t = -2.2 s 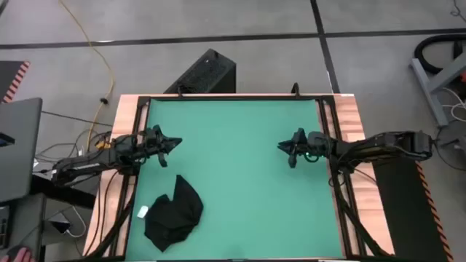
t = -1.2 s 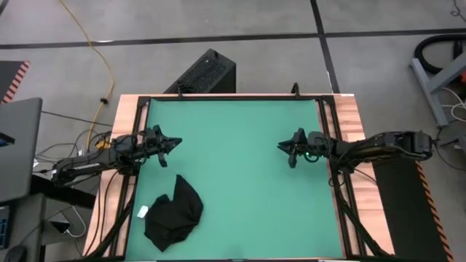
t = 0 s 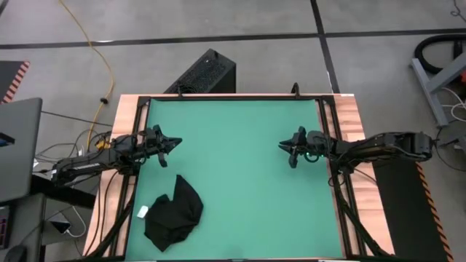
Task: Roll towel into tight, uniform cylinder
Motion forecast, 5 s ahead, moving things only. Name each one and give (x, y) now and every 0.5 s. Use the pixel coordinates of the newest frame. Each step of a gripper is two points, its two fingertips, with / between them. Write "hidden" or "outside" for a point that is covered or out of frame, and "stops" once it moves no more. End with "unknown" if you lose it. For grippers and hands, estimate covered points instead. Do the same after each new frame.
black towel with white tag: (174, 215) (174, 215) (174, 215) (174, 215) (174, 215) (174, 215) (174, 215) (175, 212) (179, 206) (186, 201) (200, 188)
robot's left gripper: (182, 140)/(182, 140) (182, 139)/(182, 139) (179, 135)/(179, 136) (180, 151)/(180, 157) (182, 188)/(180, 196) (171, 218)/(169, 226) (162, 232)/(160, 240) (163, 221)/(163, 226) (180, 211)/(180, 211) (205, 171)/(205, 171) (220, 137)/(220, 137)
robot's right gripper: (278, 146)/(279, 143) (277, 146)/(278, 143) (275, 139)/(277, 136) (264, 140)/(265, 134) (261, 141)/(262, 133) (261, 142)/(261, 134) (261, 145)/(261, 137) (261, 146)/(261, 138) (261, 148)/(261, 140) (262, 155)/(261, 147) (248, 160)/(248, 151)

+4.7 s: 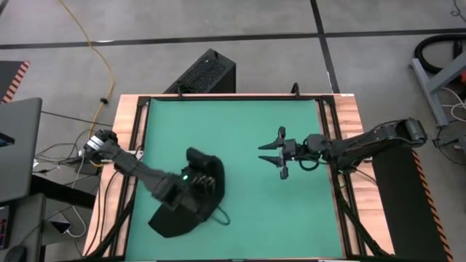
black towel with white tag: (189, 199) (208, 180) (211, 175) (212, 174) (214, 173) (233, 156) (256, 139) (265, 138) (266, 141) (264, 145) (264, 147)
robot's left gripper: (212, 158)/(212, 158) (223, 128)/(223, 128) (223, 121)/(223, 121) (225, 122)/(225, 122) (223, 119)/(223, 119) (218, 121)/(218, 121) (213, 102)/(213, 102) (241, 132)/(241, 132) (242, 135)/(242, 135) (246, 147)/(246, 148) (252, 142)/(253, 144)
robot's right gripper: (259, 157)/(258, 148) (239, 164)/(240, 154) (226, 157)/(230, 148) (225, 160)/(226, 157) (231, 154)/(231, 153) (263, 118)/(263, 118) (284, 94)/(284, 94) (283, 100)/(283, 100) (280, 109)/(280, 109) (266, 125)/(266, 125) (264, 124)/(264, 124)

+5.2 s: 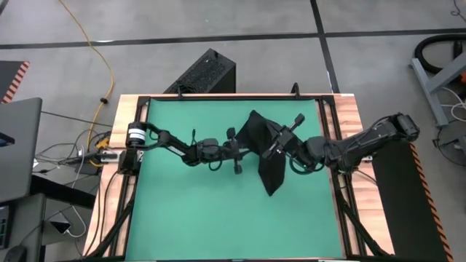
robot's left gripper: (254, 146)/(255, 147) (258, 142)/(258, 144) (255, 149)/(256, 152) (256, 145)/(257, 155) (255, 142)/(258, 152) (255, 143)/(258, 152) (256, 136)/(260, 142) (255, 133)/(255, 133) (235, 126)/(235, 126) (222, 130)/(222, 130) (224, 141)/(224, 141)
robot's right gripper: (265, 120)/(265, 120) (263, 115)/(263, 115) (263, 115)/(263, 115) (264, 113)/(264, 113) (264, 111)/(264, 111) (263, 105)/(263, 105) (260, 109)/(260, 109) (265, 114)/(265, 114) (270, 115)/(270, 115) (270, 118)/(270, 118) (265, 132)/(265, 132)

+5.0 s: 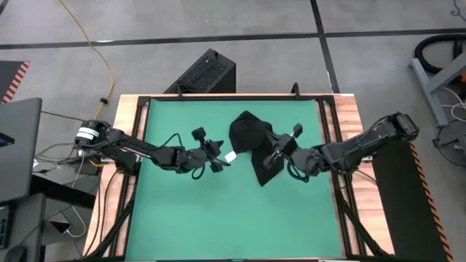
black towel with white tag: (258, 144) (258, 144) (258, 144) (258, 144) (257, 144) (256, 146) (250, 137) (245, 113) (244, 102) (241, 106) (234, 124)
robot's left gripper: (224, 141)/(224, 141) (238, 158)/(238, 159) (240, 150)/(240, 159) (239, 145)/(240, 152) (235, 149)/(235, 149) (224, 139)/(224, 139) (209, 105)/(209, 105) (199, 66)/(199, 66) (196, 59)/(196, 59) (189, 71)/(189, 71) (177, 94)/(177, 94)
robot's right gripper: (265, 132)/(265, 132) (265, 133)/(265, 133) (265, 133)/(265, 133) (265, 134)/(265, 134) (264, 134)/(264, 134) (265, 126)/(265, 126) (269, 105)/(269, 105) (282, 66)/(282, 66) (283, 69)/(283, 69) (284, 84)/(284, 84) (283, 105)/(283, 105)

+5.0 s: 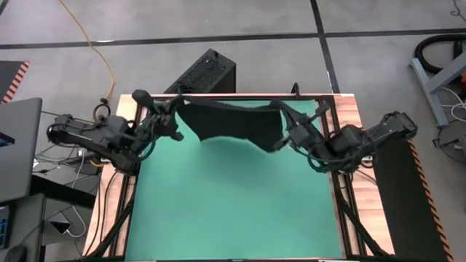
black towel with white tag: (234, 123) (231, 138) (234, 143) (230, 141) (230, 141) (230, 147) (229, 154) stops
robot's left gripper: (177, 93)/(177, 93) (178, 88)/(178, 88) (188, 100)/(188, 100) (188, 100)/(188, 100) (188, 103)/(188, 103) (190, 122)/(190, 122) (190, 140)/(190, 140) (189, 150)/(189, 150) (194, 161)/(193, 167) (201, 139)/(201, 145) (196, 127)/(198, 132)
robot's right gripper: (283, 104)/(283, 104) (285, 89)/(285, 89) (274, 100)/(274, 100) (264, 104)/(264, 104) (263, 105)/(263, 104) (259, 121)/(259, 121) (265, 135)/(265, 135) (262, 146)/(264, 144) (261, 154)/(264, 148) (259, 139)/(262, 134) (259, 131)/(261, 125)

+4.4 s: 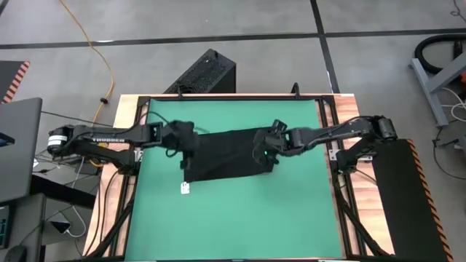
black towel with white tag: (229, 154) (229, 154) (229, 154) (229, 154) (229, 153) (228, 144) (226, 131) (224, 122) (225, 132) (227, 149) (231, 148)
robot's left gripper: (204, 145)/(204, 151) (196, 127)/(198, 133) (196, 130)/(198, 135) (195, 131)/(197, 136) (193, 135)/(194, 137) (193, 135)/(193, 135) (193, 117)/(193, 117) (184, 104)/(184, 104) (183, 108)/(183, 108) (189, 140)/(189, 140) (194, 124)/(194, 124)
robot's right gripper: (259, 142)/(262, 137) (260, 131)/(263, 125) (258, 127)/(260, 122) (263, 130)/(265, 125) (263, 130)/(264, 128) (265, 127)/(265, 126) (268, 112)/(268, 112) (273, 111)/(273, 111) (269, 117)/(269, 117) (265, 149)/(265, 149) (268, 134)/(268, 134)

